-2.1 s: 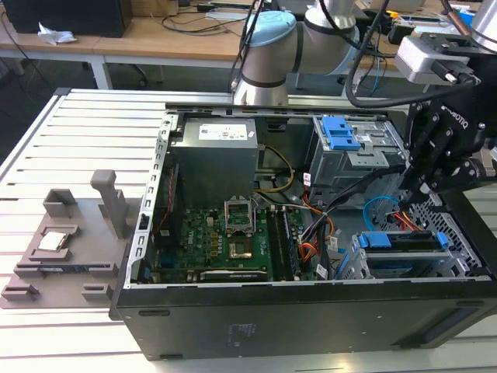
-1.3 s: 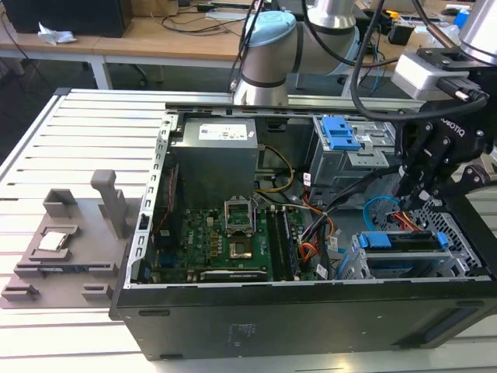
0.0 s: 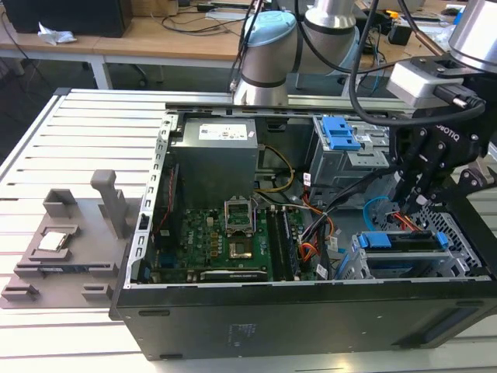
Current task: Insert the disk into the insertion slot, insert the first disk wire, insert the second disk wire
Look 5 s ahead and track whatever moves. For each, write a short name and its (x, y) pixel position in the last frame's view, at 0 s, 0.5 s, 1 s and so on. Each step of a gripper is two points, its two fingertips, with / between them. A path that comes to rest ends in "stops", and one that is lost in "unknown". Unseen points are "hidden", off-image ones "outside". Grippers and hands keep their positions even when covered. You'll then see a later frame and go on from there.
gripper: (401, 198)/(412, 209) (404, 202)/(408, 205) (407, 207)/(411, 210) (411, 221)/(414, 224) (408, 221)/(411, 225) (406, 222)/(409, 226) stops

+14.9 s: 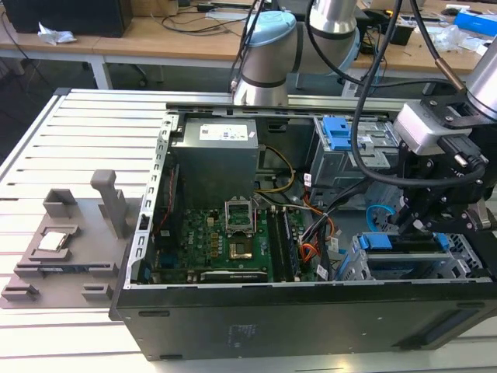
gripper: (404, 221)/(409, 227) (404, 220)/(409, 227) (405, 221)/(408, 225) (406, 222)/(408, 226) (408, 223)/(411, 227) stops

